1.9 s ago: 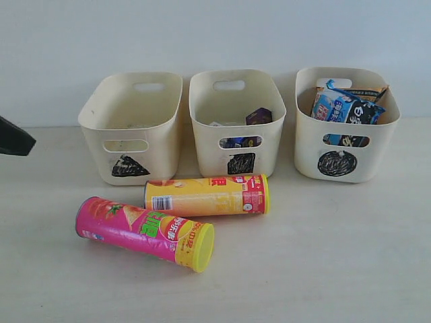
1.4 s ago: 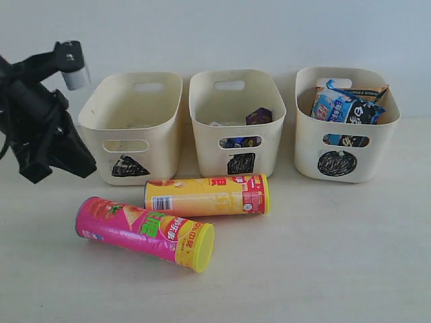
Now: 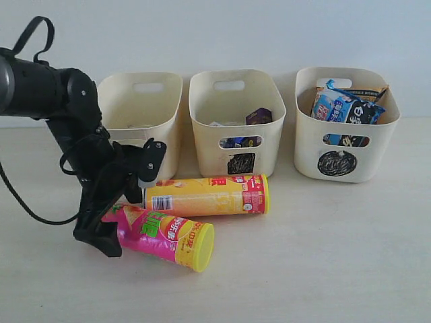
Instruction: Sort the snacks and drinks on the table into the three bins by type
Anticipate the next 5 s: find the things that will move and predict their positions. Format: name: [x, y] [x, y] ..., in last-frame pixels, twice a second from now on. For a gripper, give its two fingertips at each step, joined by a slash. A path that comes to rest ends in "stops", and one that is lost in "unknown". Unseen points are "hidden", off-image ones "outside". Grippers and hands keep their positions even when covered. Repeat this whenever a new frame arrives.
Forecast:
pink chip can: [145, 233] [141, 231] [124, 229] [122, 222] [116, 200] [110, 114] [115, 25] [122, 36] [134, 89] [139, 112] [143, 130]
yellow chip can: [207, 196] [207, 196] [207, 201] [207, 201] [207, 199] [207, 198] [207, 202] [207, 206] [207, 205] [207, 202] [207, 200]
robot's left gripper: [136, 203]/[117, 252] [130, 219]/[116, 251] [113, 219]/[95, 251] [107, 211]/[96, 244] [100, 216]/[90, 249] [83, 99]/[95, 132] [88, 49]/[125, 56] [107, 67]/[140, 69] [121, 103]/[151, 105] [118, 99]/[157, 101] [106, 54]/[126, 64]

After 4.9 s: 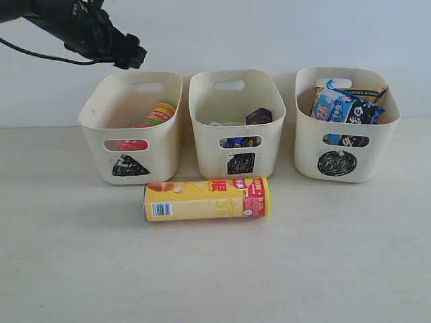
yellow chip can: [207, 199] [207, 203] [207, 204] [207, 202] [207, 202] [207, 202] [206, 199] [205, 177] [189, 123] [151, 60] [135, 62]
robot's left gripper: [104, 53]/[138, 66] [125, 89]/[126, 91] [157, 120]/[157, 121] [186, 159]/[186, 200] [198, 176]/[208, 219] [197, 185]/[207, 228] [198, 190]/[203, 220] [197, 165]/[201, 196] [185, 114]/[201, 142] [133, 58]/[166, 68] [111, 57]/[145, 58]

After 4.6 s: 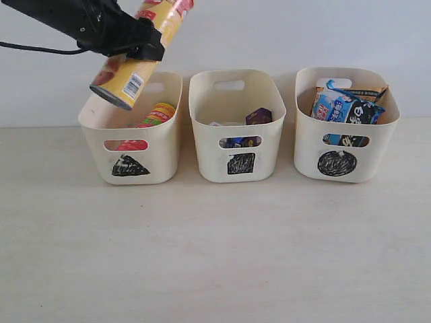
yellow chip can: [143, 48] [133, 66] [127, 87] [134, 114] [130, 118] stops
robot's left gripper: [124, 48]/[158, 55] [110, 65]/[142, 67] [110, 88]/[142, 90] [106, 88]/[146, 90] [115, 63]/[117, 63] [80, 63]/[82, 64] [31, 77]/[33, 78] outside outside outside outside

